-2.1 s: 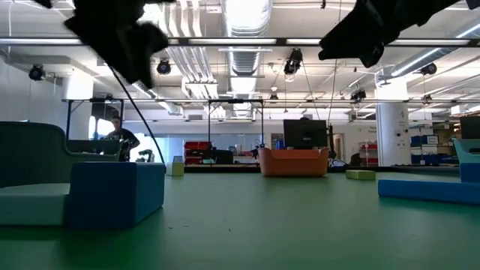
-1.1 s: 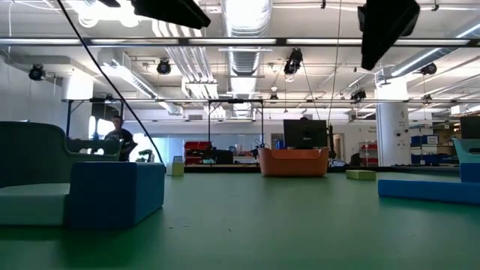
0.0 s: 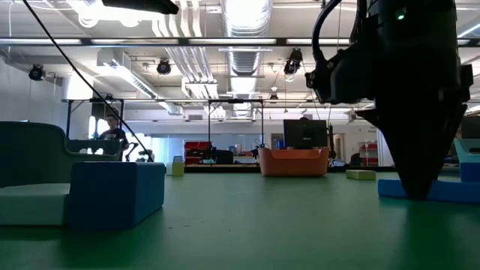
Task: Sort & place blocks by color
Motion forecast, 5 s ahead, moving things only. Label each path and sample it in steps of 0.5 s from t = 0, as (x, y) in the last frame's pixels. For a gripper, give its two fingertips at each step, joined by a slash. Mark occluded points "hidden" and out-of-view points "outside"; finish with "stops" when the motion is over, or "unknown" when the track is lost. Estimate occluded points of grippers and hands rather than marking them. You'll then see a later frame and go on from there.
long flat blue block: (433, 191) (427, 192) (383, 128) hidden hidden hidden hidden hidden hidden hidden hidden
robot's left gripper: (177, 10)/(170, 10) (176, 12)/(170, 12) (177, 12)/(170, 11) (177, 12)/(170, 12) (177, 12)/(170, 12) (177, 14)/(171, 15) (177, 15)/(171, 15) (178, 13)/(172, 13) (179, 19)/(176, 15) (189, 49)/(193, 46) (177, 111)/(186, 108)
robot's right gripper: (417, 193)/(427, 184) (414, 194)/(418, 190) (368, 126)/(375, 128) (420, 77)/(429, 79) outside outside outside outside (379, 74)/(391, 79) (361, 55)/(371, 57) (354, 35)/(363, 37)

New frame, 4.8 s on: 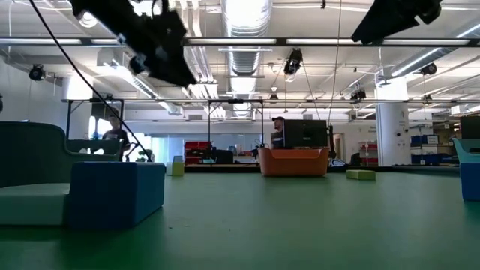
yellow-green cube block: (175, 169) (175, 169) (175, 169) (175, 169) (175, 169) (184, 140) (141, 55) hidden hidden hidden hidden
robot's left gripper: (187, 84)/(194, 82) (171, 138)/(181, 138) (169, 154)/(182, 158) (163, 163)/(175, 168) (168, 164)/(173, 167) (178, 137)/(183, 138) (144, 60)/(140, 51) (55, 125)/(45, 125) (53, 132)/(41, 132) (55, 134)/(38, 134) (87, 107)/(71, 103)

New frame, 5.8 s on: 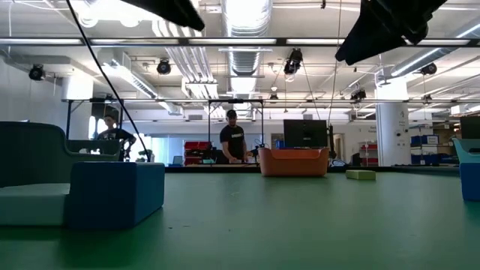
thick blue block: (475, 181) (475, 181) (475, 181) (475, 181) (475, 181) (476, 182) (471, 171) (462, 151) (453, 132) (461, 128) (472, 128)
robot's left gripper: (201, 27)/(187, 23) (213, 14)/(202, 10) (215, 15)/(207, 14) stops
robot's right gripper: (341, 57)/(350, 60) (396, 84)/(399, 97) (454, 68)/(459, 85) outside outside outside outside outside (447, 146)/(447, 146) outside outside

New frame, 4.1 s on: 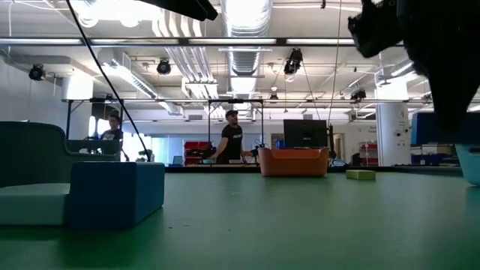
thick blue block: (451, 128) (463, 128) (475, 128) hidden hidden hidden hidden hidden hidden hidden hidden
robot's left gripper: (214, 16)/(206, 16) (214, 17)/(206, 17) (214, 18)/(206, 17) (214, 18)/(206, 18) (212, 23)/(204, 22) (220, 20)/(215, 16) (220, 20)/(218, 11) (220, 20)/(219, 8) (209, 27)/(198, 9) (124, 113)/(88, 97) (96, 177)/(68, 177)
robot's right gripper: (447, 127)/(447, 127) outside outside outside outside/(478, 107) (329, 47)/(329, 47) (293, 61)/(292, 62) (313, 58)/(313, 59) (319, 64)/(318, 65) stops

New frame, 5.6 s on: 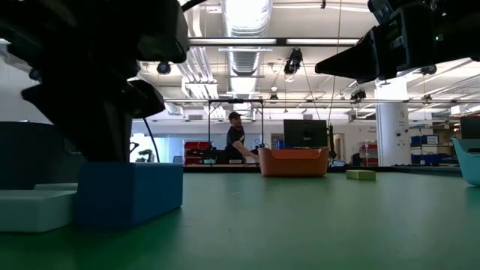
flat mint green block: (75, 194) (83, 194) (89, 194) hidden (122, 155) (251, 16) (257, 6) (259, 2) (259, 4) (262, 18) (278, 83)
robot's left gripper: (117, 179)/(117, 179) (145, 131)/(145, 131) (117, 174)/(97, 172) (127, 182)/(102, 185) (134, 164)/(129, 164) (254, 16)/(253, 15) outside outside outside (243, 13)/(247, 10) (209, 10)/(209, 7)
robot's right gripper: (318, 65)/(318, 66) (318, 66)/(318, 66) (319, 66)/(318, 67) (319, 66)/(318, 67) (319, 66)/(318, 66) (310, 23)/(308, 27) outside outside outside outside (277, 87)/(277, 87)

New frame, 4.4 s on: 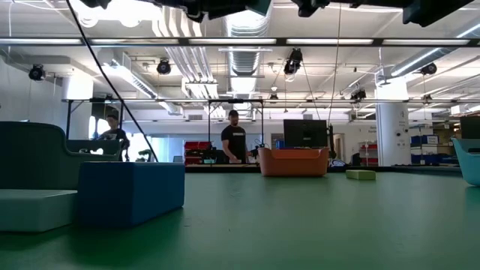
flat mint green block: (259, 5) (275, 70) (291, 135) hidden hidden hidden hidden hidden hidden hidden hidden
flat yellow-green block: (361, 175) (361, 175) (361, 175) (361, 175) (361, 175) (361, 175) (361, 175) (361, 175) (361, 175) (361, 175) (342, 151)
robot's left gripper: (254, 4)/outside (213, 9)/(214, 7) (195, 17)/(198, 16) (195, 20)/(197, 20) stops
robot's right gripper: outside (271, 72)/(272, 71) (280, 129)/(281, 128) (281, 154)/(281, 152) (276, 137)/(277, 135) (279, 100)/(282, 101) (283, 86)/(290, 92) (340, 133)/(356, 130) (349, 161)/(367, 159) (353, 175)/(371, 172) (353, 172)/(362, 171)

